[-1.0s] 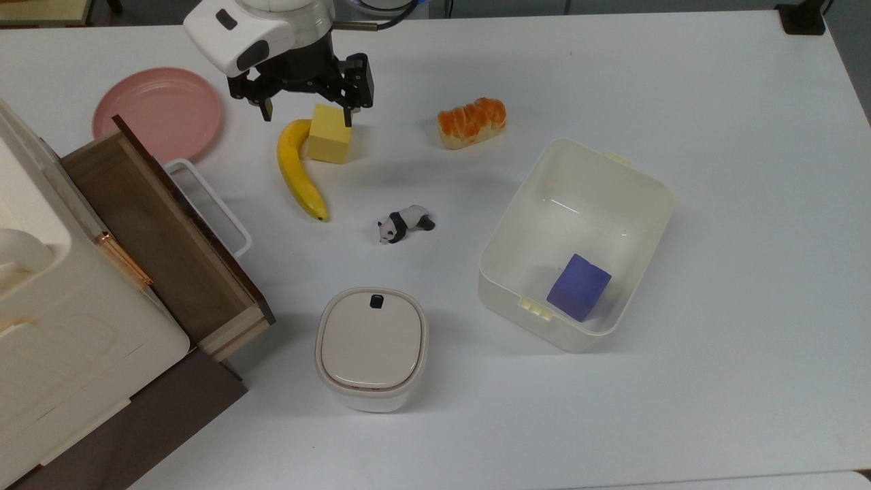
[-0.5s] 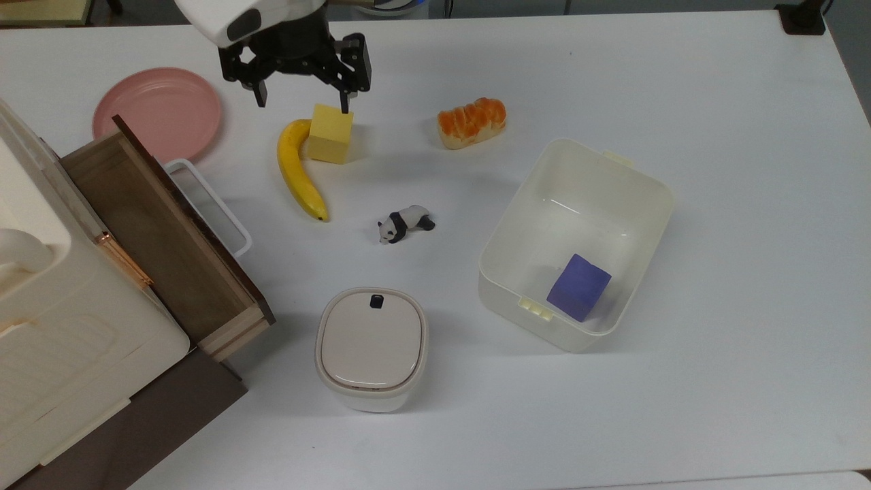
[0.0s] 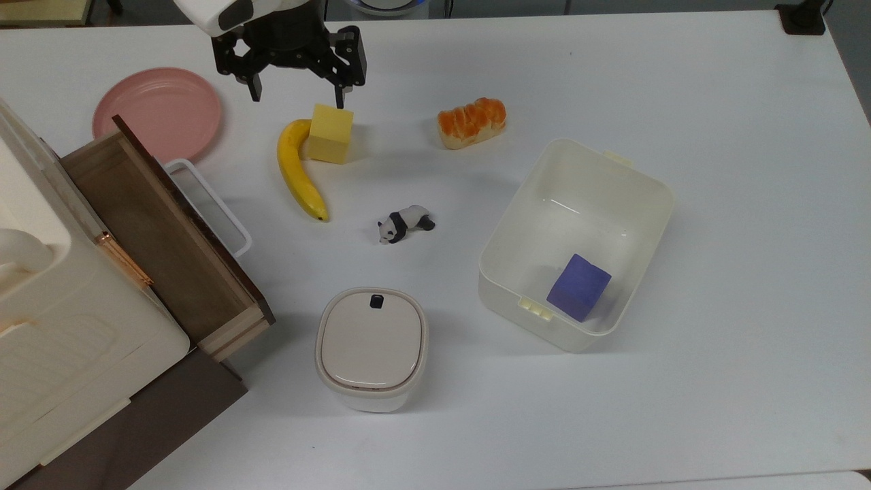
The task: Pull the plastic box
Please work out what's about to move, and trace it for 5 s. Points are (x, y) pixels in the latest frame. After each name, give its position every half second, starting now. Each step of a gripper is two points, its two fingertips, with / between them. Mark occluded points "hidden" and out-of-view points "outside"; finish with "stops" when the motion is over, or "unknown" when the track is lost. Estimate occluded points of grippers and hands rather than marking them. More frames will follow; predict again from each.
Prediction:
translucent plastic box: (576, 245) (576, 245) (576, 245) (576, 245) (576, 245) (576, 245) (576, 245) (576, 245) (545, 239) (527, 232) (524, 230)
blue cube: (578, 287) (578, 287) (578, 287) (578, 287) (578, 287) (578, 287) (578, 287) (578, 287) (546, 282) (532, 275) (531, 274)
gripper: (262, 96)/(338, 103) (257, 96)/(332, 104) (255, 95)/(330, 101) (262, 112)/(333, 113) (380, 183)/(442, 155) (485, 204)/(528, 162) (527, 217)/(561, 173) (513, 230)/(547, 187) (472, 228)/(509, 186) (450, 225)/(484, 180) (437, 210)/(485, 172)

